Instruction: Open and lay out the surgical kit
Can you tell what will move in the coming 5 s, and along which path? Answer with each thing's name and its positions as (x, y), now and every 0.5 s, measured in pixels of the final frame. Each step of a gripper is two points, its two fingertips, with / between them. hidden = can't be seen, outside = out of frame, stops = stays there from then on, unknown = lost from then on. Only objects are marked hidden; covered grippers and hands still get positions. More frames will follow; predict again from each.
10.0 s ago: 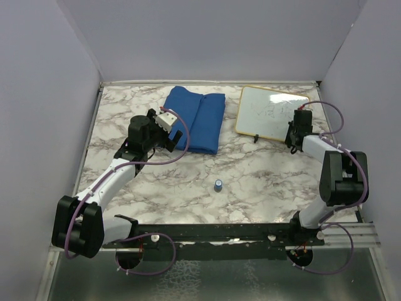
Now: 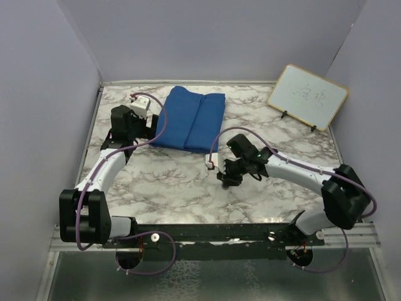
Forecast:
small blue vial: (225, 184) (253, 173) (281, 163) (309, 152) (319, 148) (321, 147) (321, 147) (321, 147) hidden hidden hidden
robot's left gripper: (134, 120)/(155, 126) (135, 119)/(156, 125) (136, 118)/(157, 125) (137, 119)/(158, 126) (137, 119)/(158, 126) (138, 119)/(158, 126) (135, 122)/(156, 128) (140, 123)/(159, 129) (156, 115)/(173, 124) (167, 109)/(184, 120) (156, 106)/(173, 110)
robot's right gripper: (223, 183)/(223, 178) (272, 153)/(276, 149) (318, 146)/(323, 145) (318, 145)/(323, 144) (319, 144)/(325, 143) (313, 144)/(331, 143) (311, 134)/(329, 129) (286, 134)/(301, 126) (266, 141)/(277, 132) (256, 145)/(265, 135) (241, 138)/(250, 129)

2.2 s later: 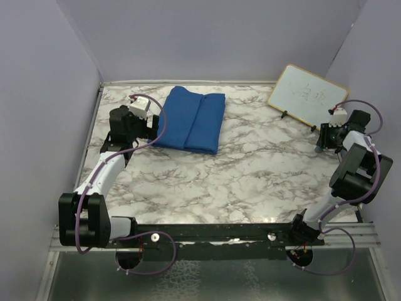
blue surgical kit cloth wrap: (190, 120) (190, 120) (190, 120) (190, 120) (190, 120) (190, 120) (190, 120) (190, 120) (191, 127) (196, 133) (201, 139)
robot's left gripper: (137, 119)/(158, 126) (138, 119)/(158, 126) (134, 123)/(155, 128) (144, 122)/(163, 128) (161, 113)/(178, 124) (167, 107)/(184, 117) (154, 107)/(172, 110) (158, 115)/(174, 114) (165, 125)/(179, 124) (174, 142)/(188, 142) (167, 127)/(184, 134)
robot's right gripper: (318, 144)/(326, 143) (313, 141)/(332, 138) (303, 132)/(321, 125) (280, 136)/(293, 128) (261, 143)/(272, 133) (254, 144)/(263, 135) (230, 136)/(239, 128) (209, 134)/(218, 129) (212, 138)/(217, 134) (224, 149)/(230, 144) (232, 144)/(239, 137)

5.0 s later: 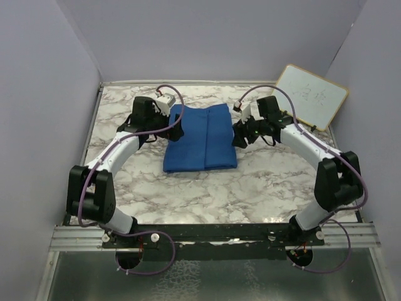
blue surgical kit cloth wrap: (201, 139) (201, 139) (201, 139) (201, 139) (200, 135) (198, 128) (196, 124) (194, 125) (172, 130) (167, 131) (167, 131)
robot's left gripper: (167, 127)/(184, 134) (196, 148)/(204, 167) (198, 155)/(203, 171) (197, 157)/(199, 166) (195, 159)/(196, 162) (190, 146)/(191, 148) (191, 143)/(192, 144) (156, 128)/(157, 129) (98, 156)/(118, 163) (102, 139)/(123, 146) (110, 135)/(131, 139)
robot's right gripper: (232, 144)/(239, 136) (247, 144)/(255, 137) (245, 145)/(253, 137) (242, 147)/(249, 140) (230, 156)/(236, 149) (223, 141)/(228, 138) (225, 136)/(229, 132) (237, 140)/(243, 134) (239, 145)/(244, 138) (219, 141)/(224, 131) (182, 156)/(185, 140)

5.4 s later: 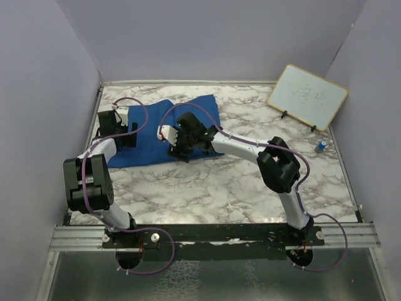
blue surgical kit cloth wrap: (167, 131) (167, 131) (169, 132) (195, 131) stops
robot's left gripper: (113, 138)/(133, 140) (115, 138)/(135, 140) (114, 137)/(134, 140) (116, 137)/(136, 140) (119, 138)/(138, 141) (122, 135)/(140, 138) (123, 137)/(140, 138) (124, 136)/(140, 137) (124, 132)/(140, 135) (124, 128)/(139, 131) (122, 128)/(137, 131)
robot's right gripper: (176, 159)/(178, 144) (178, 147)/(179, 144) (205, 123)/(206, 121) (279, 148)/(287, 143) (265, 134)/(273, 129) (259, 142)/(266, 138) (257, 145)/(262, 141) (257, 145)/(262, 142) (257, 147)/(261, 144) (256, 150)/(259, 147) (254, 152)/(258, 149)

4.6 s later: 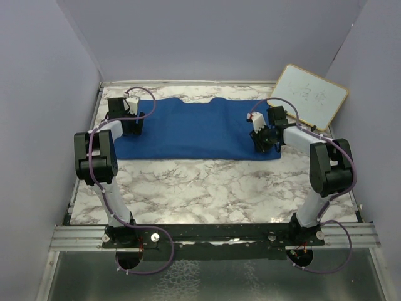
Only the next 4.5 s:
robot's left gripper: (123, 128)/(139, 131) (122, 128)/(137, 131) (120, 130)/(135, 133) (113, 137)/(130, 141) (102, 163)/(119, 167) (102, 171)/(118, 175) (98, 174)/(110, 177) (89, 180)/(98, 181) (89, 166)/(104, 168) (107, 128)/(123, 130)
robot's right gripper: (255, 151)/(259, 148) (254, 152)/(258, 149) (256, 151)/(260, 148) (255, 149)/(259, 145) (251, 149)/(257, 143) (250, 152)/(256, 145) (250, 152)/(256, 146) (250, 152)/(256, 145) (250, 151)/(256, 144) (252, 146)/(259, 139)

